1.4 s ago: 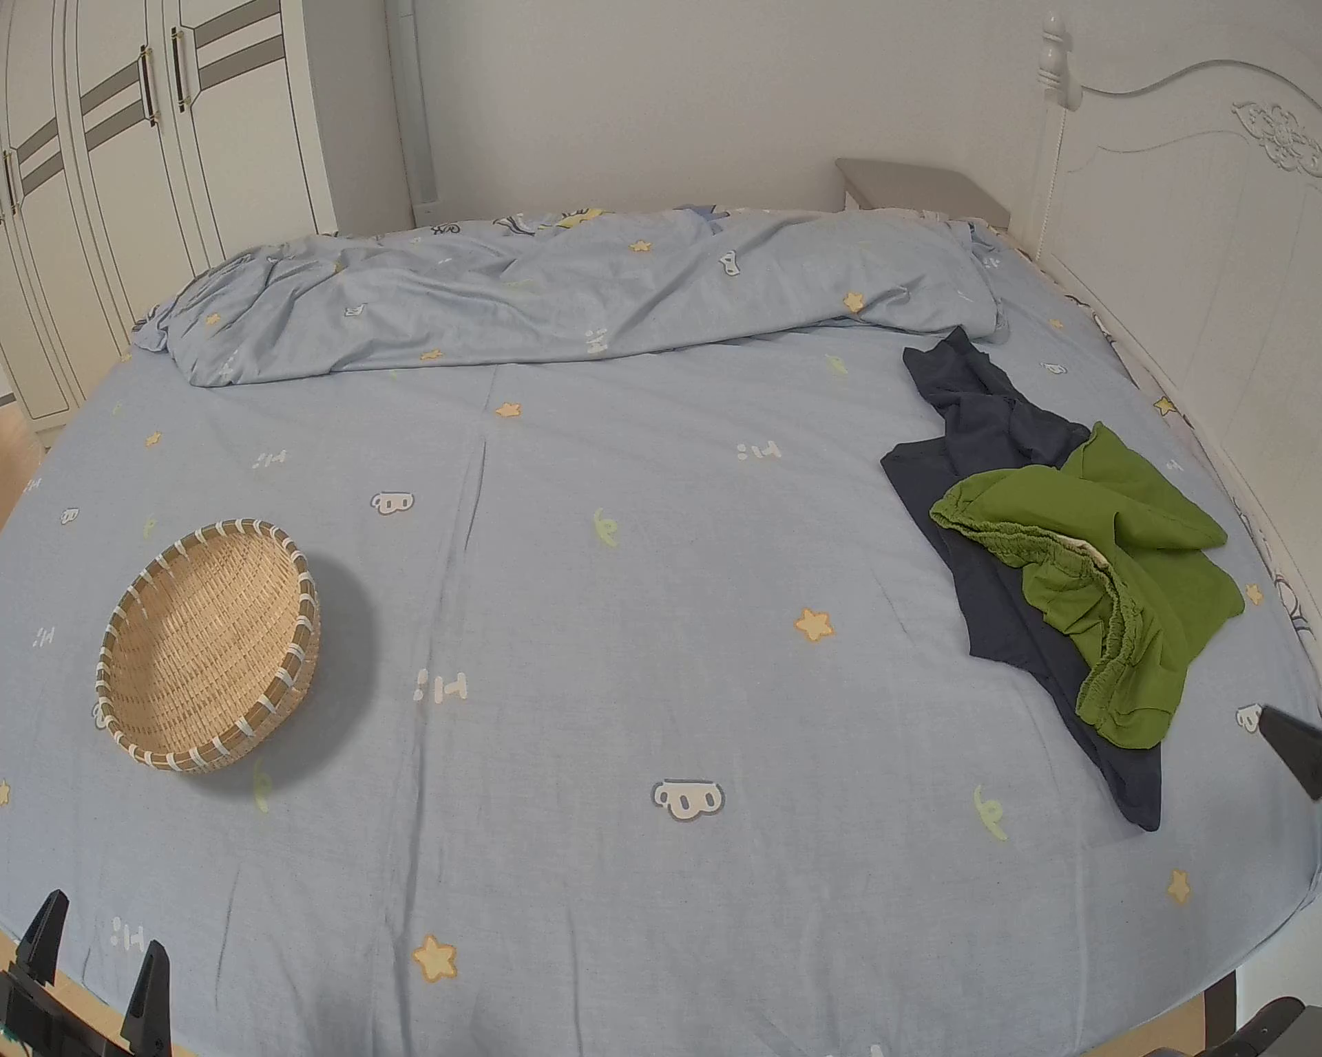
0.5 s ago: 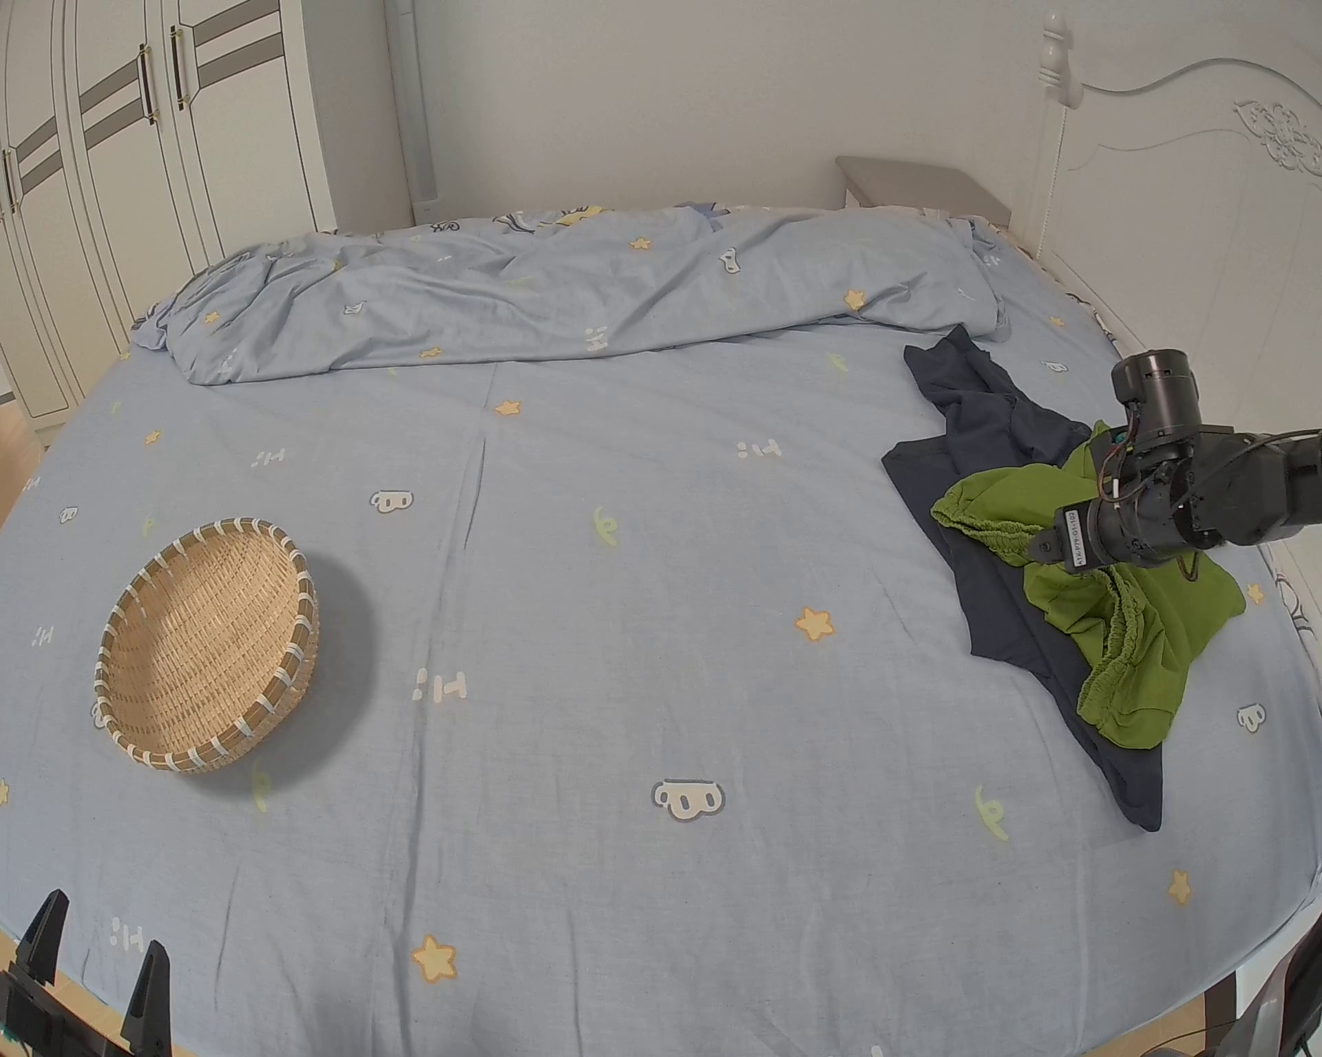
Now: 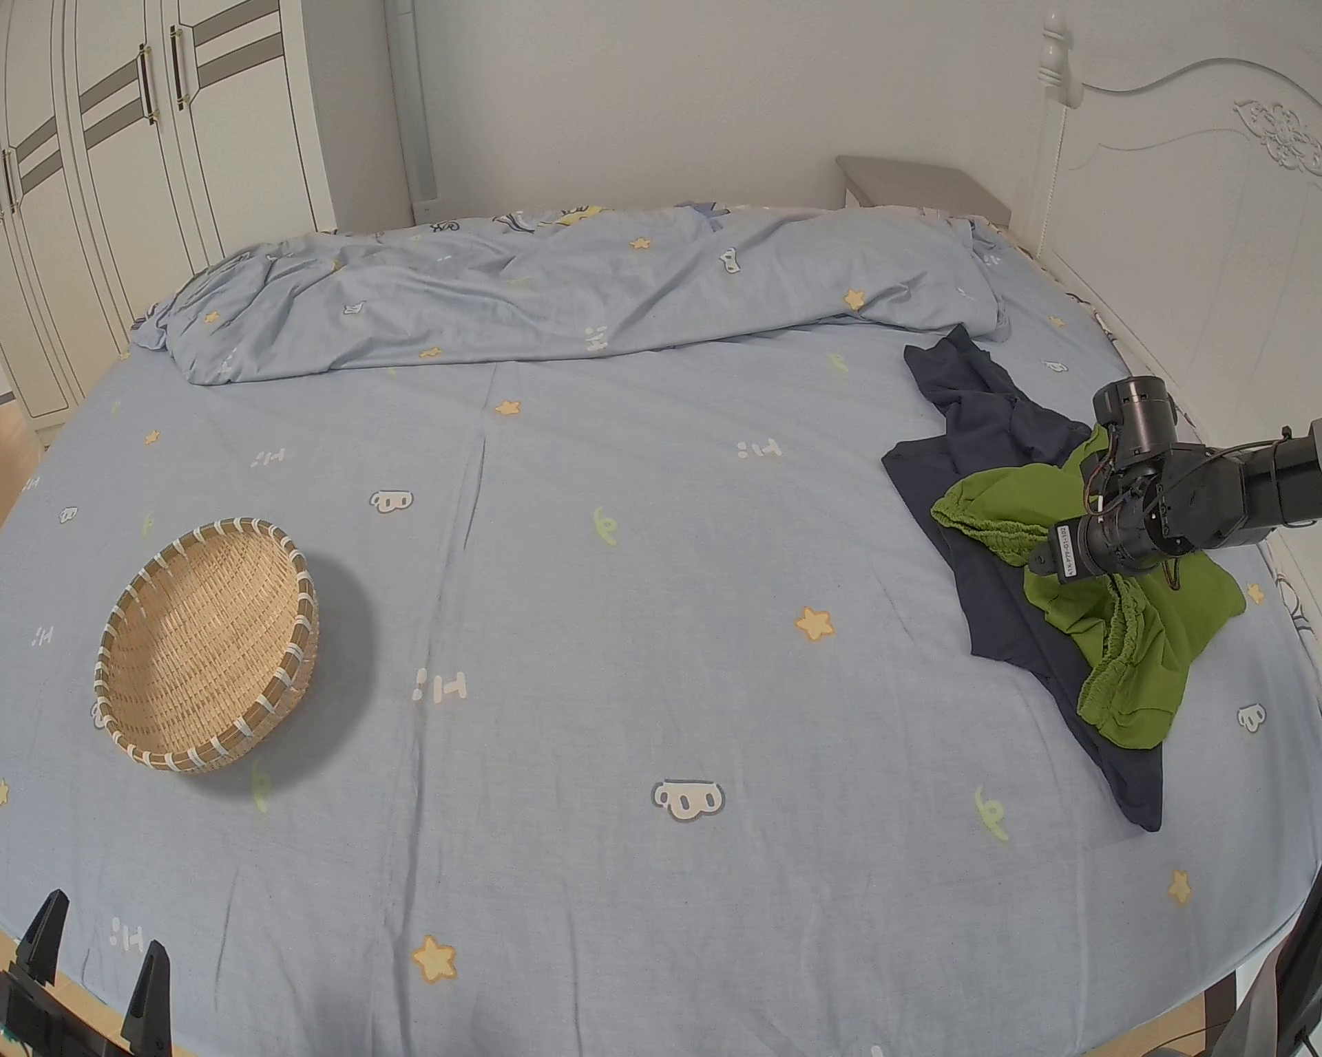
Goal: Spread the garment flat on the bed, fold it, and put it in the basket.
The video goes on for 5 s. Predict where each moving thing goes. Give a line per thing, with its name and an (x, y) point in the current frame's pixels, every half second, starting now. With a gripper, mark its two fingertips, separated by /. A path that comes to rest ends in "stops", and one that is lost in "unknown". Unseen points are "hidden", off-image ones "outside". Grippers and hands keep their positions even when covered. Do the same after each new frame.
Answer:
green drawstring shorts: (1109, 576) (1106, 583) (1102, 590) (1003, 635) (840, 705) (768, 741) (733, 762) stops
robot's left gripper: (65, 890)/(160, 942) (65, 890)/(160, 942) (65, 890)/(160, 942) (65, 890)/(160, 942) (65, 890)/(160, 942) (65, 890)/(160, 942) (65, 890)/(160, 942) (65, 890)/(160, 942) (61, 886)/(157, 939) (16, 791)/(51, 848) (277, 804)/(361, 834)
robot's right gripper: (1034, 563)/(1115, 542) (1065, 561)/(1077, 558) (1049, 526)/(1057, 525) (845, 509)/(856, 509) (561, 577)/(578, 578) (515, 591)/(536, 594) (464, 610)/(613, 621) (711, 621)/(834, 638) (872, 680)/(964, 685) (906, 681)/(995, 687) (934, 704)/(1019, 708)

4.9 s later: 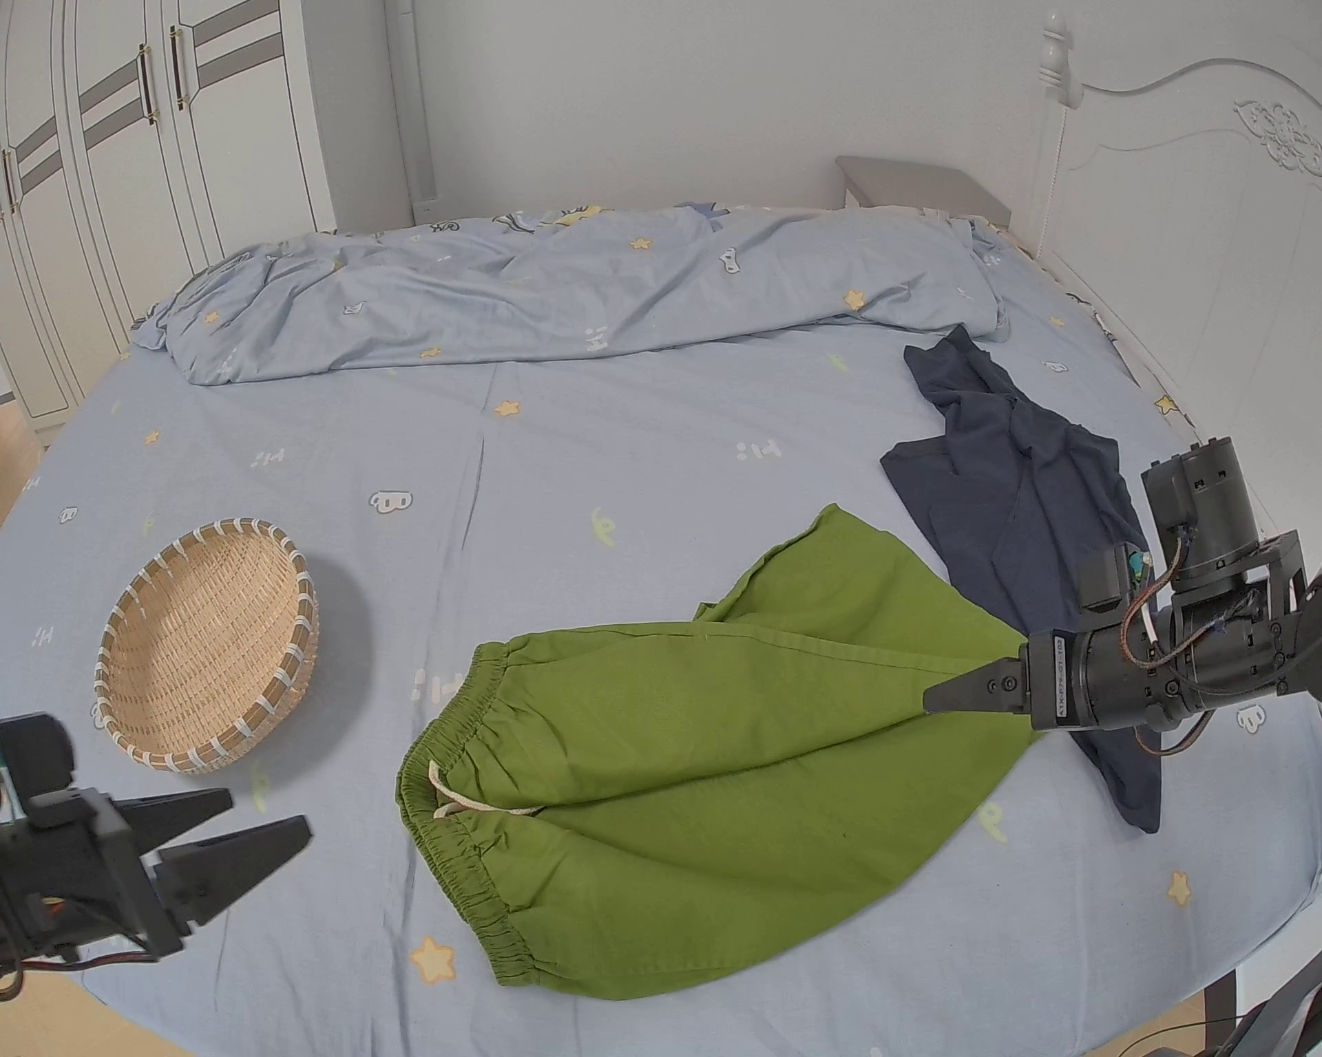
green drawstring shorts: (733, 762) (733, 762) (733, 762) (731, 762) (722, 765) (712, 767) (690, 773) (673, 775) stops
robot's left gripper: (227, 789)/(300, 825) (423, 980)/(500, 1045) (467, 938)/(544, 989) (491, 919)/(568, 964) (513, 952)/(538, 967) (483, 982)/(489, 986) (373, 952)/(380, 955) (353, 934)/(360, 937) (341, 918)/(348, 920) stops
robot's right gripper: (929, 700)/(1014, 705) (953, 713)/(1036, 715) (955, 720)/(1038, 722) (957, 720)/(1040, 722) (957, 721)/(1040, 723) (962, 718)/(1043, 721) (975, 750)/(1042, 760) (943, 815)/(1002, 828) (959, 815)/(1016, 827) (946, 816)/(994, 836) (983, 826)/(988, 828)

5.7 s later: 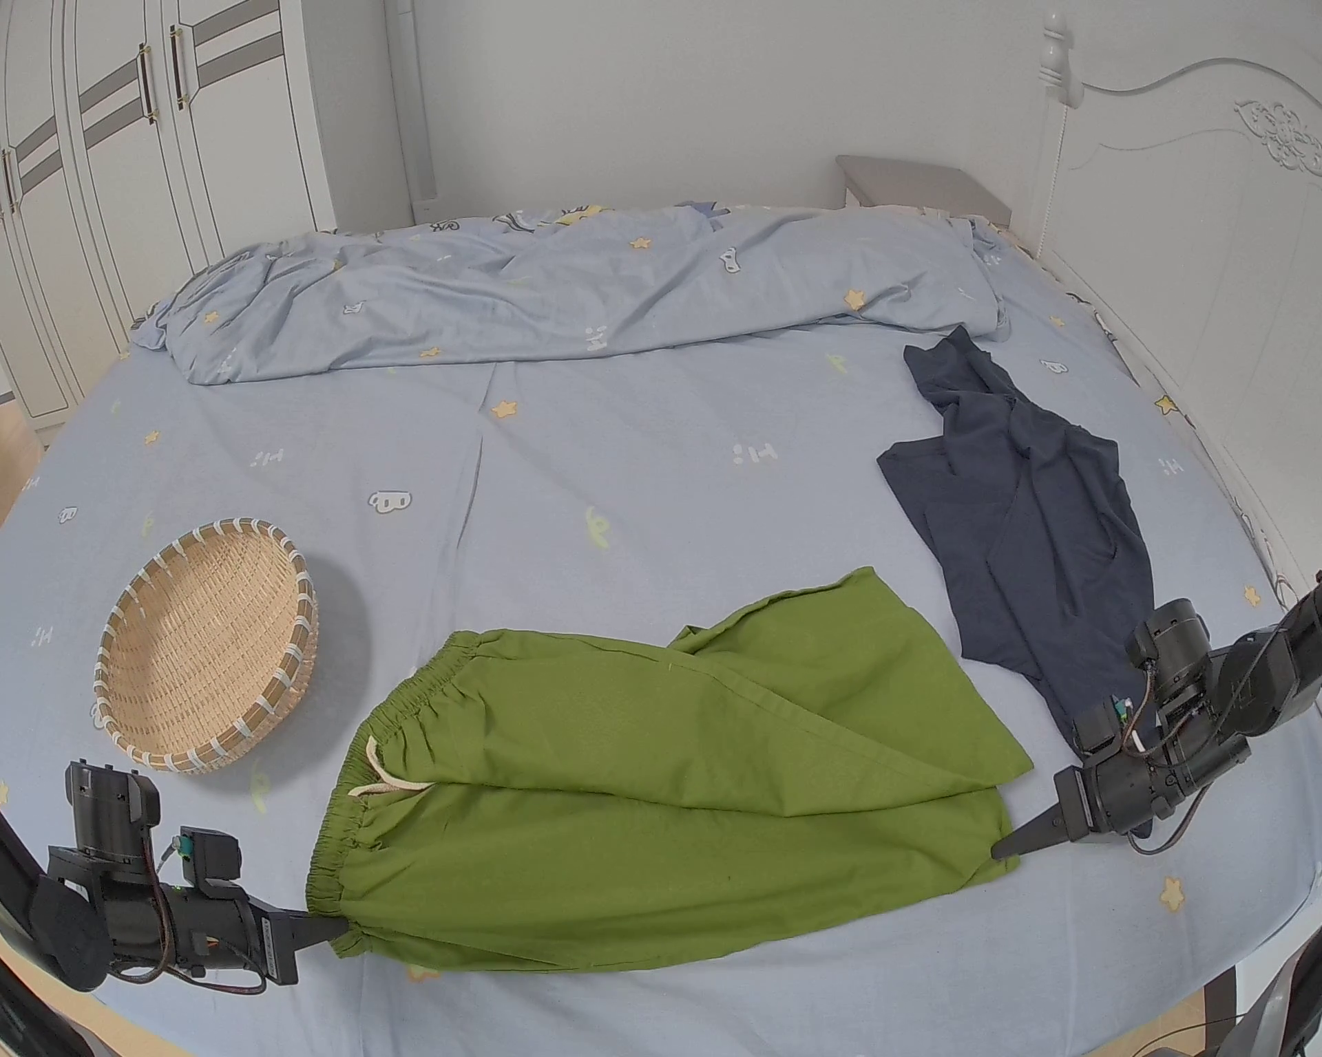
green drawstring shorts: (671, 780) (682, 830) (678, 842) (675, 854) (673, 861) (673, 861) (673, 861) (673, 861) (673, 861) (665, 848) (657, 837)
robot's left gripper: (336, 918)/(343, 921) (320, 920)/(326, 923) (320, 969)/(327, 972) (311, 972)/(346, 988) (267, 929)/(340, 962) (243, 725)/(317, 714) (377, 623)/(464, 594) (443, 696)/(530, 679) (484, 704)/(493, 703) (412, 642)/(420, 639) (379, 636)/(387, 634)
robot's right gripper: (997, 852)/(1001, 852) (1030, 942)/(1034, 940) (1028, 968)/(1032, 966) (1004, 990)/(1045, 970) (997, 983)/(1058, 951) (1018, 828)/(1076, 801) (998, 720)/(1057, 705) (979, 734)/(1039, 719) (977, 734)/(1038, 720) (985, 703)/(1045, 700) (979, 720)/(1039, 723)

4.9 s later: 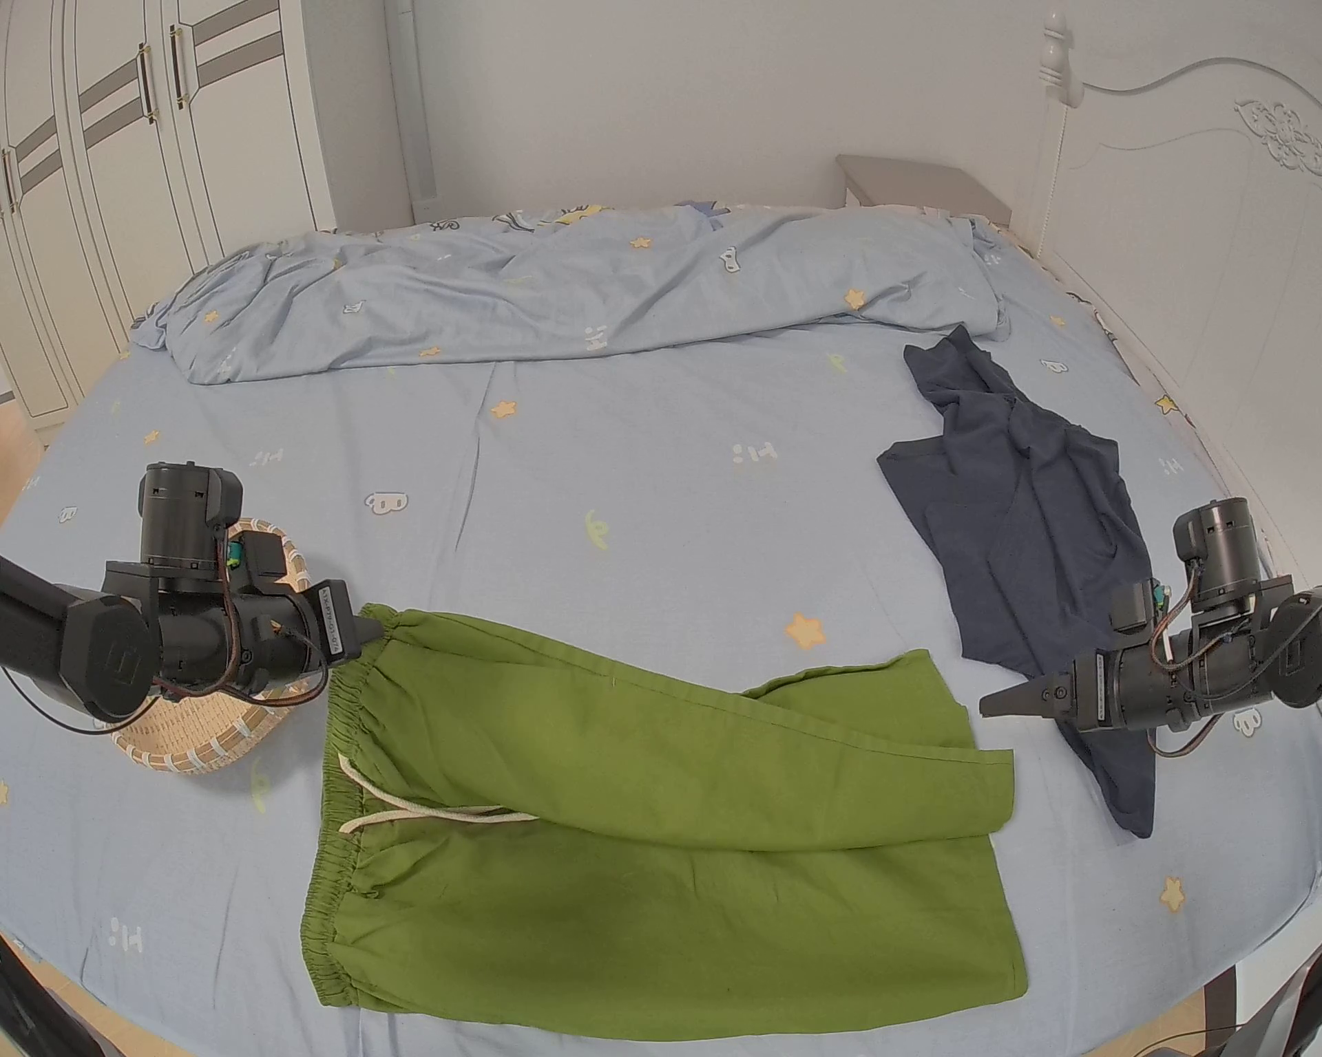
green drawstring shorts: (657, 836) (659, 840) (659, 834) (659, 828) (659, 817) (658, 781) (659, 760) (669, 763) (668, 766) (662, 756) (659, 747)
robot's left gripper: (372, 631)/(380, 628) (385, 643)/(394, 641) (382, 641)/(390, 638) (379, 640)/(387, 637) (350, 619)/(357, 616) (325, 599)/(332, 596) (323, 604)/(330, 601) (326, 609)/(333, 606) (325, 598)/(333, 595) (332, 586)/(339, 583) (334, 570)/(341, 567)
robot's right gripper: (984, 707)/(1044, 710) (968, 784)/(1026, 780) (967, 773)/(1014, 769) (995, 774)/(999, 773) (993, 666)/(998, 665) (957, 470)/(963, 470) (943, 443)/(950, 443) (1016, 510)/(1022, 509) (988, 508)/(994, 508) (917, 469)/(923, 469) (886, 450)/(892, 450)

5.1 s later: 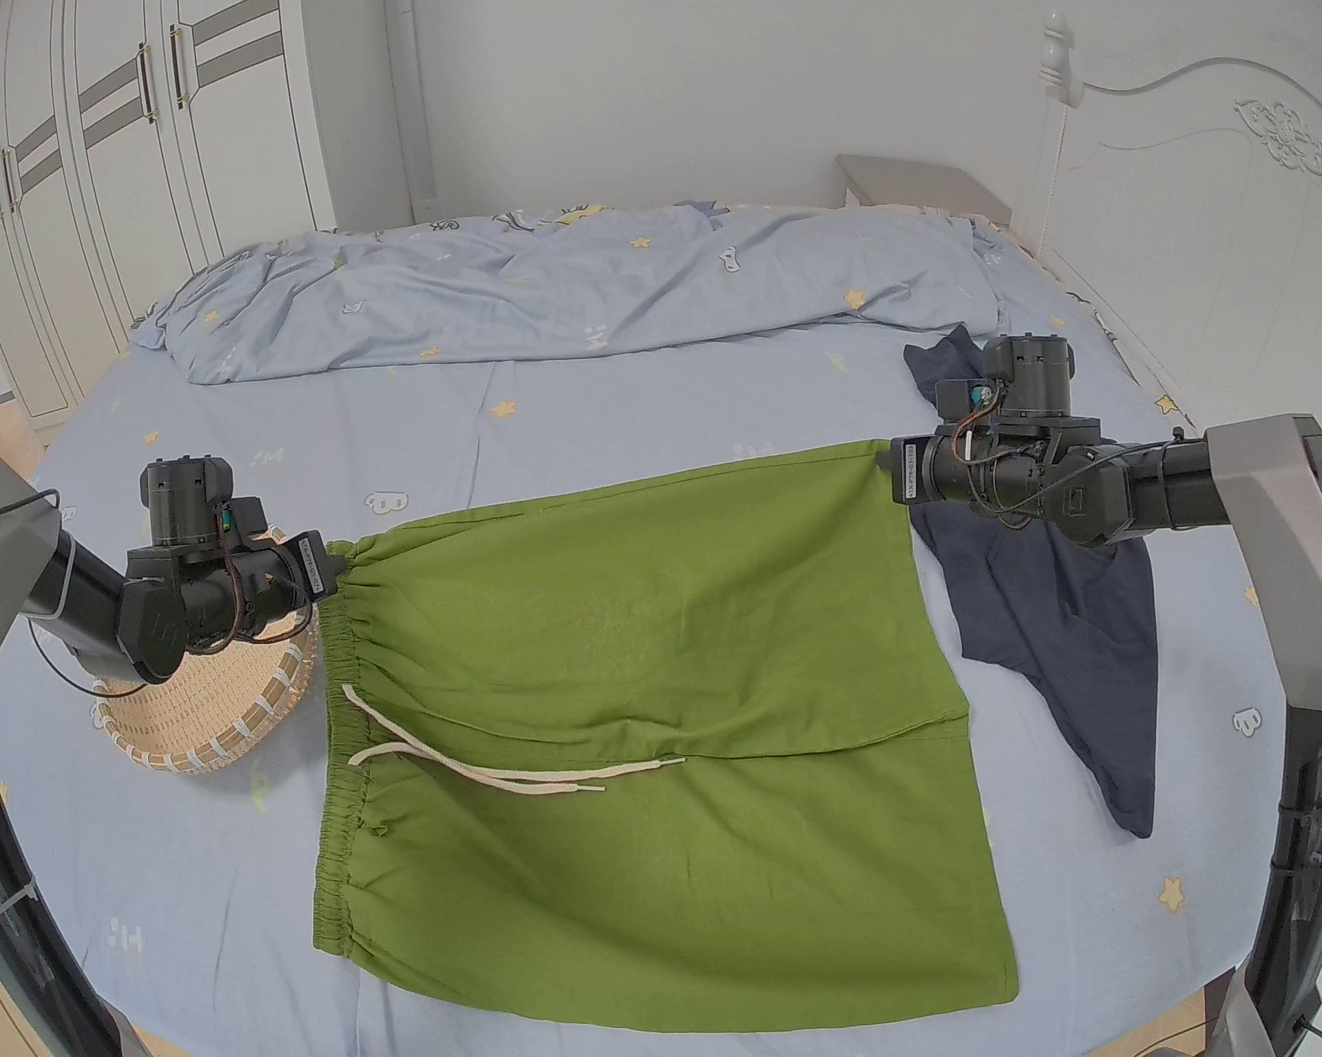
green drawstring shorts: (659, 745) (659, 751) (659, 765) (659, 768) (659, 768) (659, 768) (659, 768) (658, 769) (654, 772) stops
woven wicker basket: (209, 646) (206, 648) (179, 655) stops
robot's left gripper: (332, 563)/(339, 561) (339, 565)/(345, 562) (316, 555)/(389, 527) (316, 557)/(392, 523) (311, 783)/(372, 744) (303, 914)/(352, 883) (316, 925)/(363, 896) (329, 920)/(372, 894) (332, 919)/(336, 916) (298, 922)/(303, 921) (294, 919)/(299, 917)
robot's right gripper: (884, 457)/(890, 457) (888, 483)/(894, 482) (845, 493)/(921, 484) (873, 493)/(953, 496) (959, 633)/(1034, 644) (1000, 686)/(1071, 693) (989, 704)/(1061, 706) (988, 706)/(1060, 707) (988, 709)/(1060, 711) (971, 876)/(1033, 863) (949, 983)/(1005, 962)

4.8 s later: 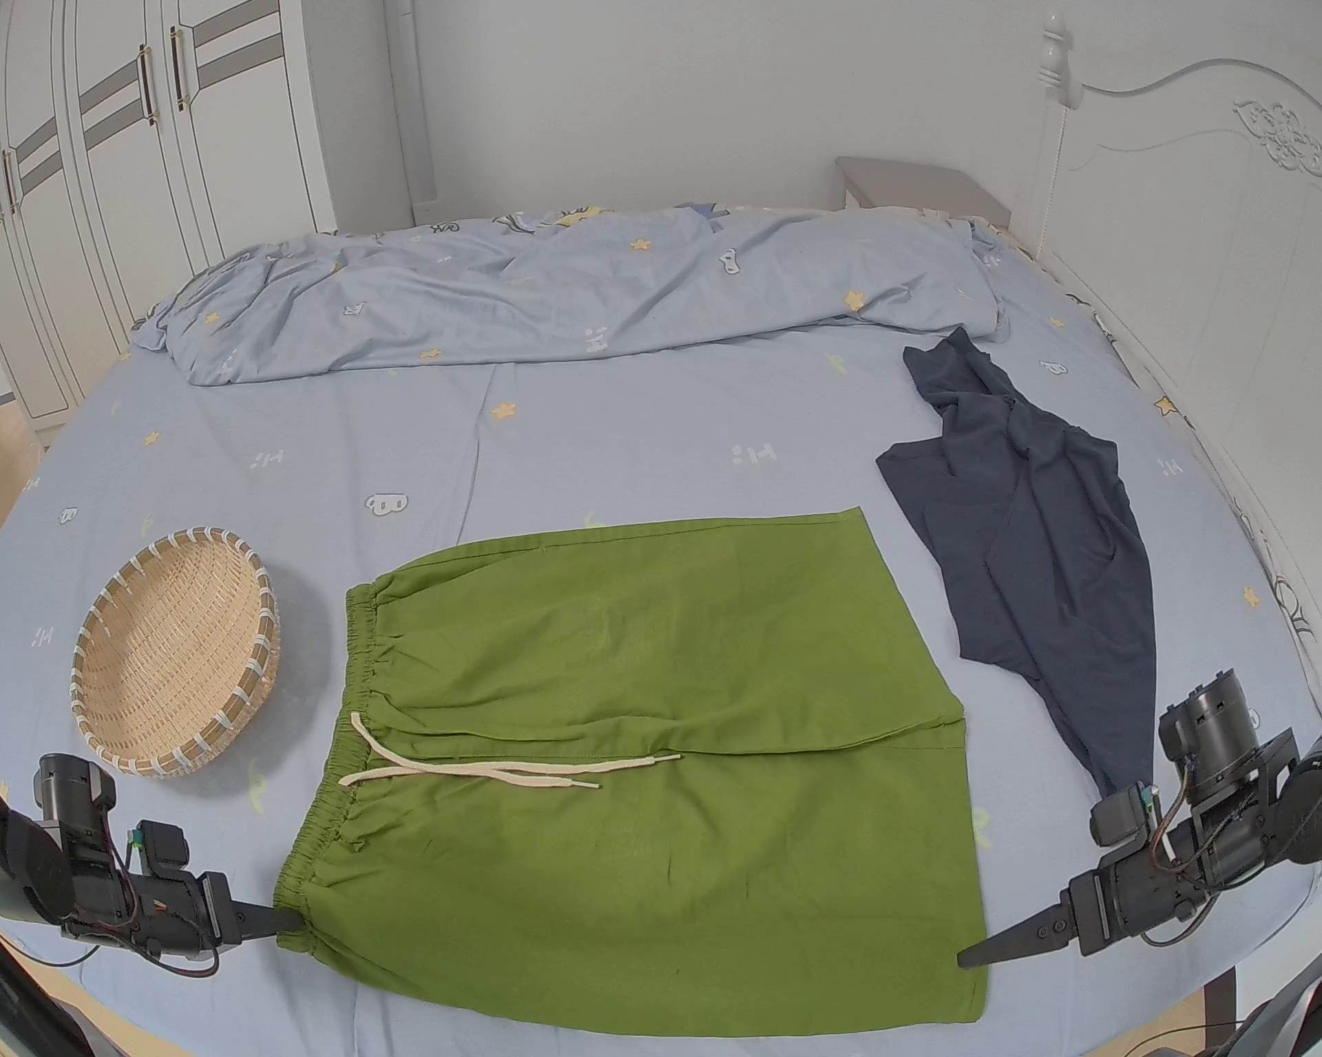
green drawstring shorts: (647, 778) (647, 778) (647, 778) (647, 780) (646, 786) (644, 799) (644, 793) (640, 758) (640, 696) (642, 656) (646, 650)
robot's left gripper: (295, 920)/(300, 918) (295, 919)/(299, 917) (296, 919)/(300, 917) (295, 918)/(299, 916) (292, 921)/(297, 919) (273, 940)/(278, 940) (274, 937)/(279, 938) (257, 879)/(262, 878) (241, 724)/(245, 722) (282, 613)/(287, 606) (293, 609)/(297, 602)
robot's right gripper: (962, 958)/(1017, 943) (920, 1006)/(977, 980) (907, 1025)/(962, 1001) (936, 1017)/(942, 1014) (951, 1037)/(955, 1035) outside (969, 1037)/(972, 1033) (1008, 850)/(1012, 847) (996, 622)/(1001, 622) (940, 506)/(945, 508) (913, 471)/(919, 473)

